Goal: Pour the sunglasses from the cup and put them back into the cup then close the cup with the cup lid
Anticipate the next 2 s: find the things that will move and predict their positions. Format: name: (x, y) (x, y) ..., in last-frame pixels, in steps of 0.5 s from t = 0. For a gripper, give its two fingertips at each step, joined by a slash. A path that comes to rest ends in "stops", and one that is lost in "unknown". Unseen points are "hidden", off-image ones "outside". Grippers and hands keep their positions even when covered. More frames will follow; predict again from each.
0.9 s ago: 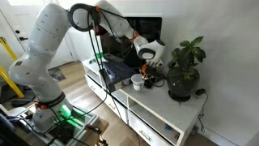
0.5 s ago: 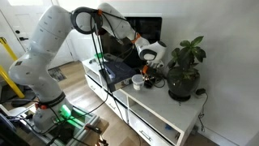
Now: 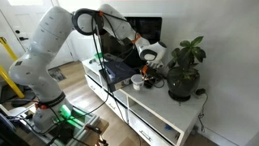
gripper: (144, 81)/(144, 81) (144, 81)/(143, 81) (148, 81)/(143, 78) (152, 70)/(143, 65) (150, 62)/(141, 56)

